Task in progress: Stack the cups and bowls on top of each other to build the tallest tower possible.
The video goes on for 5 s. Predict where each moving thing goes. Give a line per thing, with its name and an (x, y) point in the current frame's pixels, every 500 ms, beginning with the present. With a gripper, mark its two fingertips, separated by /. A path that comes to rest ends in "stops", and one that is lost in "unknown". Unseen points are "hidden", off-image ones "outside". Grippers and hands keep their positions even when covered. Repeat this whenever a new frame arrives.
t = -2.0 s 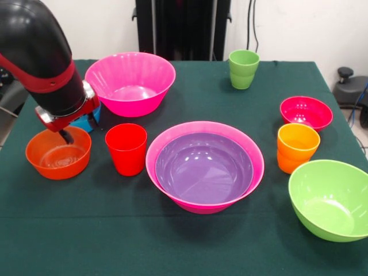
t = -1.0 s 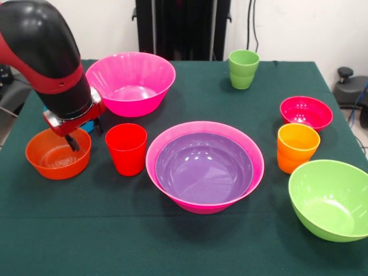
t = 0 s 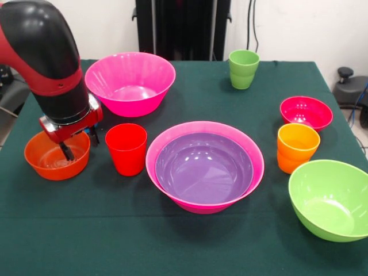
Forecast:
orange bowl: (57, 154) (46, 160) (52, 159) (85, 126) (148, 113) (171, 114) (168, 116) (173, 118) (185, 127) (202, 137) (199, 143)
large pink bowl: (205, 167) (205, 167) (205, 167) (205, 167) (205, 167) (205, 167) (205, 167) (205, 167) (205, 167) (199, 162) (197, 159)
purple bowl: (204, 169) (204, 169) (204, 169) (204, 169) (204, 169) (204, 169) (204, 169) (204, 169) (204, 169) (198, 166) (195, 163)
gripper: (96, 148)/(78, 158) (81, 154)/(79, 155) (77, 142)/(77, 142) (112, 111)/(112, 111) (186, 101)/(186, 101) (206, 108)/(206, 108) (202, 111)/(202, 111) (206, 112)/(206, 112) (216, 122)/(216, 122) (229, 129)/(229, 129) (229, 140)/(229, 140)

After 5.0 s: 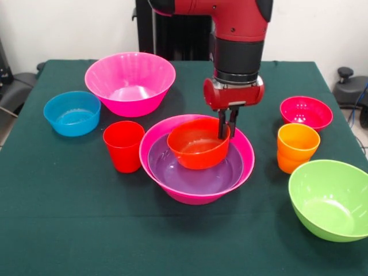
orange bowl: (199, 143) (194, 150) (195, 160) stops
gripper: (229, 140)/(229, 140) (225, 145)/(225, 145) (230, 147)/(210, 149) (237, 127)/(215, 129) (270, 108)/(248, 108) (276, 118)/(253, 116) (254, 132)/(233, 128) (259, 135)/(238, 131) (288, 126)/(267, 121) (300, 133)/(279, 128) (281, 152)/(260, 146)

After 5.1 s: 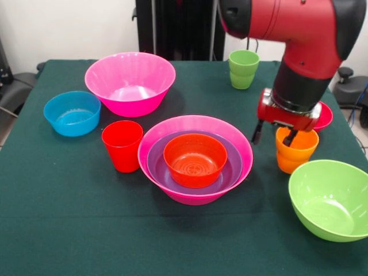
gripper: (279, 153)/(259, 147) (279, 160)/(259, 154) (284, 154)/(263, 148) (294, 146)/(272, 140) (310, 137)/(286, 130) (325, 119)/(298, 112) (320, 123)/(292, 116) (312, 136)/(286, 129) (315, 164)/(289, 157) (318, 194)/(292, 187) (309, 200)/(283, 193)

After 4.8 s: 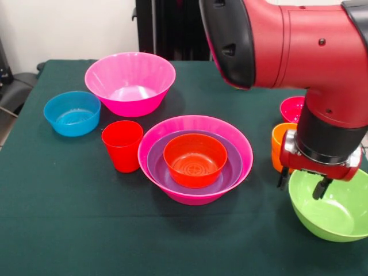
green bowl: (333, 201) (333, 201) (333, 201) (333, 201) (332, 200) (329, 197) (329, 193) stops
gripper: (315, 199)/(289, 192) (302, 201)/(277, 194) (308, 203)/(282, 196) (316, 199)/(290, 193) (303, 189)/(277, 183) (289, 195)/(264, 188) (294, 204)/(269, 198) (306, 198)/(282, 193) (309, 195)/(285, 190) (305, 194)/(281, 189) (302, 193)/(279, 189)

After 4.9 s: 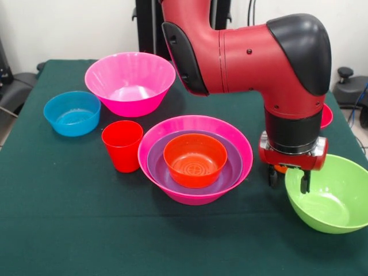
green bowl: (329, 193) (329, 193) (329, 193) (332, 194) (337, 187) (331, 173) (321, 160) (316, 139) (302, 113) (275, 99) (248, 92)
gripper: (302, 193)/(279, 189) (302, 193)/(279, 189) (302, 195)/(279, 191) (293, 195)/(293, 195) (297, 189)/(297, 189) (293, 169)/(293, 169) (280, 156)/(280, 156) (280, 140)/(280, 140) (265, 112)/(265, 112) (236, 104)/(236, 104) (214, 98)/(214, 98)

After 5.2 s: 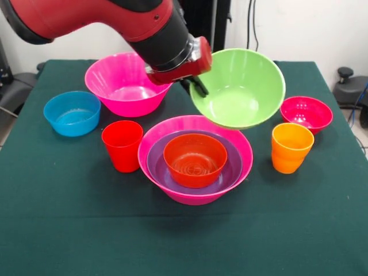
green bowl: (237, 89) (214, 96) (197, 108) (188, 117) (188, 126) (183, 131) (187, 127) (199, 128) (204, 137) (206, 142) (206, 142)
gripper: (201, 98)/(201, 98) (171, 109)/(171, 109) (151, 121)/(151, 121) (153, 127)/(153, 127) (153, 136)/(153, 136) (149, 141)/(149, 141) (156, 136)/(156, 136) (170, 140)/(170, 140) (176, 150)/(176, 150) stops

